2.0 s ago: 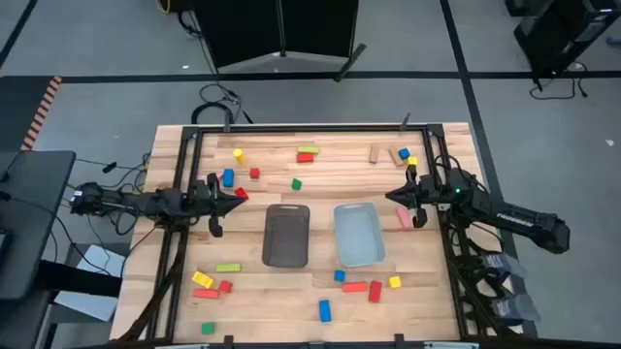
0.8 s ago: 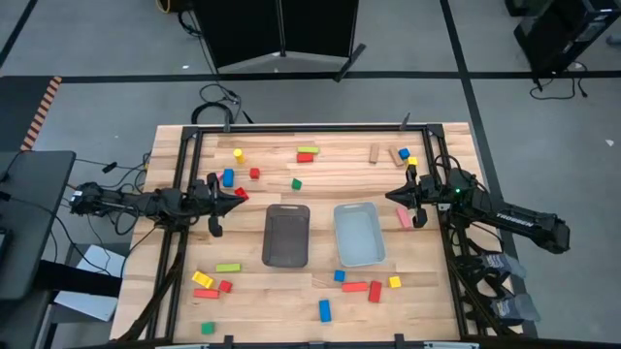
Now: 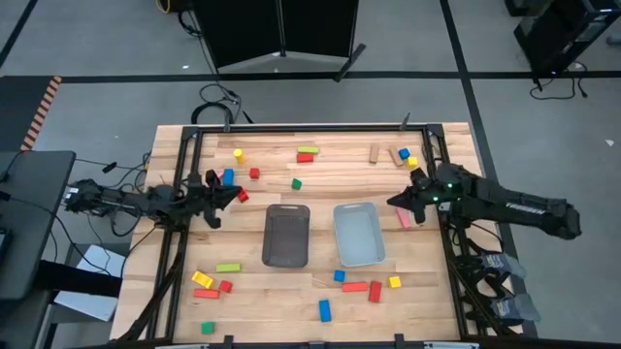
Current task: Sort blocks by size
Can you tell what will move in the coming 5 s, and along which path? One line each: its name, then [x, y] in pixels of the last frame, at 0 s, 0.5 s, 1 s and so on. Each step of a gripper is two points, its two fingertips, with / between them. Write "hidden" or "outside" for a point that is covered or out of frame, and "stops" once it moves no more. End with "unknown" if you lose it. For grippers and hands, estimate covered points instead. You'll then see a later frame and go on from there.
pink long block: [404, 217] [404, 217] [404, 217] [404, 217] [404, 217] [404, 217] hidden [342, 202] [336, 209] [328, 221] [340, 227]
robot's right gripper: [387, 202]/[387, 202] [407, 206]/[407, 206] [401, 208]/[406, 206] [395, 214]/[410, 206] [395, 216]/[403, 212] [394, 206]/[400, 203] [372, 200]/[372, 193] [347, 204]/[343, 196] [337, 212]/[330, 206] [327, 227]/[322, 220] [344, 226]/[344, 219]

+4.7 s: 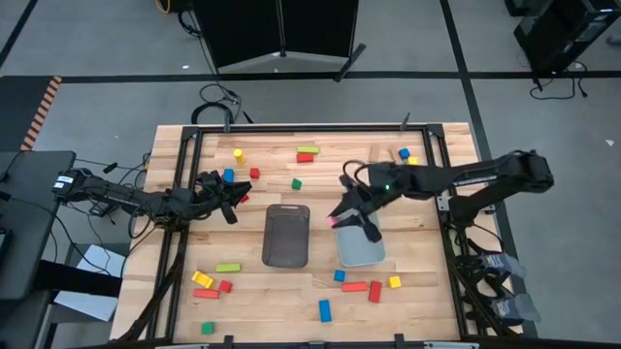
pink long block: [335, 222] [343, 229] [351, 237] stops
red cube: [254, 174] [254, 174] [254, 174] hidden hidden hidden hidden hidden hidden [296, 170] [288, 213]
robot's left gripper: [250, 183]/[252, 186] [251, 184]/[252, 186] [246, 167]/[251, 171] [238, 169]/[252, 179] [245, 170]/[261, 177] [250, 172]/[265, 178] [253, 170]/[266, 175] [255, 172]/[262, 175] [264, 167]/[270, 171] [299, 165]/[299, 174] [293, 229]/[286, 240]
robot's right gripper: [333, 227]/[330, 219] [347, 230]/[348, 219] [343, 225]/[347, 202] [358, 215]/[362, 196] [363, 209]/[367, 192] [362, 207]/[366, 190] stops

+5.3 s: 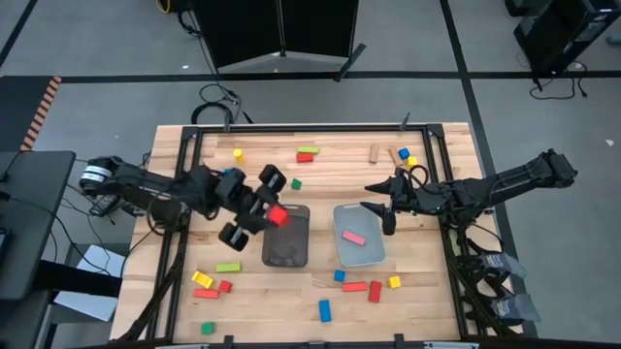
red cube: [278, 215] [293, 215] [278, 215] [281, 242] stops
plain wooden long block: [374, 154] [374, 154] [374, 154] [374, 154] [374, 154] hidden hidden hidden hidden hidden [341, 166]
robot's left gripper: [285, 207]/[277, 219] [302, 211]/[297, 222] [281, 213]/[283, 222] [281, 225]/[284, 243] [292, 210]/[298, 228] [295, 222]/[298, 238] [288, 225]/[291, 240] [277, 223]/[279, 239] stops
robot's right gripper: [360, 203]/[364, 189] [359, 204]/[363, 190] [359, 206]/[363, 191] [358, 203]/[362, 189] [368, 170]/[377, 165] [371, 161]/[381, 158] [368, 158]/[382, 155] [369, 159]/[381, 157] [371, 162]/[376, 160] [358, 160]/[363, 157] [354, 192]/[351, 185]

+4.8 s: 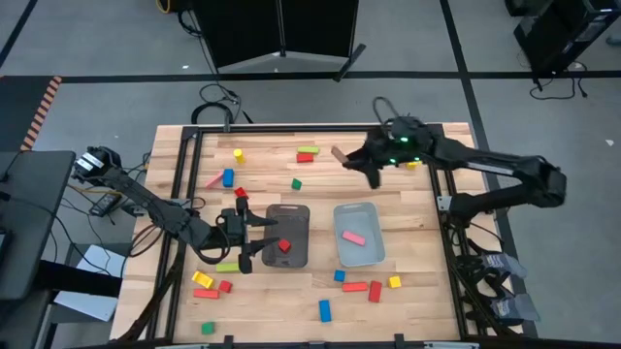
plain wooden long block: [341, 156] [342, 182] [347, 207] [361, 220] [363, 224] stops
robot's left gripper: [278, 222]/[279, 238] [278, 222]/[279, 238] [278, 222]/[279, 238] [278, 221]/[280, 236] [270, 194]/[278, 204] [282, 177]/[287, 188] [290, 174]/[290, 187] [294, 175]/[293, 189] [296, 178]/[295, 191] [296, 180]/[295, 188] [300, 172]/[301, 180]
robot's right gripper: [343, 167]/[343, 161] [354, 201]/[350, 193] [349, 219]/[346, 213] [363, 233]/[364, 222] [356, 212]/[357, 193] stops

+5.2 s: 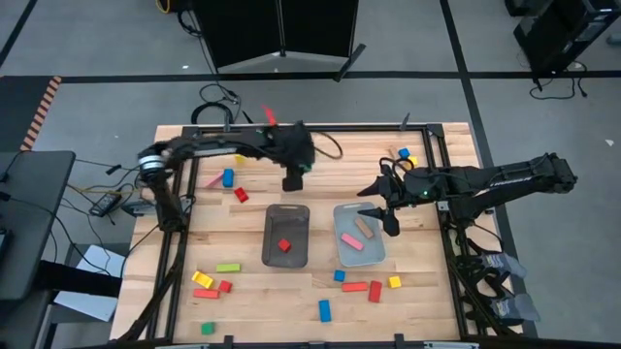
green cube: [304, 167] [294, 192] [290, 208] [286, 224] [288, 236] stops
robot's left gripper: [306, 162]/[306, 170] [301, 189]/[294, 199] [302, 189]/[299, 200] [279, 216]/[279, 225] [281, 203]/[284, 228] [252, 197]/[264, 213] [272, 204]/[281, 220] stops
robot's right gripper: [358, 213]/[357, 196] [356, 212]/[356, 195] [355, 211]/[355, 194] [355, 211]/[355, 194] [355, 212]/[355, 195] [356, 201]/[359, 185] [383, 165]/[396, 159] [404, 167]/[418, 164] stops

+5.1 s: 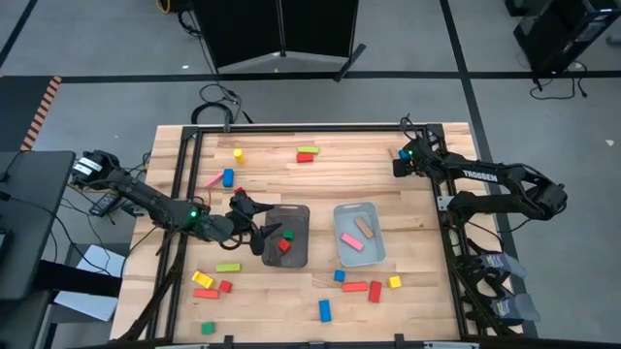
green cube: [288, 236] [288, 236] [288, 236] [288, 236] [288, 236] [288, 236] [286, 234] [276, 229] stops
yellow cube: hidden hidden hidden [372, 174] [365, 191] [333, 205] [301, 227] [299, 238] stops
robot's left gripper: [275, 207]/[282, 224] [275, 207]/[282, 224] [276, 207]/[283, 224] [276, 206]/[283, 224] [276, 206]/[283, 223] [277, 203]/[284, 220] [277, 201]/[284, 219] [271, 190]/[281, 203] [247, 158]/[262, 165] [234, 146]/[248, 153] [232, 144]/[248, 155]
robot's right gripper: [407, 165]/[420, 164] [409, 162]/[418, 161] [398, 168]/[405, 167] [365, 177]/[367, 172] [369, 206]/[364, 198] [333, 207]/[333, 200] [296, 232]/[295, 222] [295, 229]/[294, 214] [323, 203]/[324, 187] [337, 206]/[338, 190] [338, 210]/[338, 195]

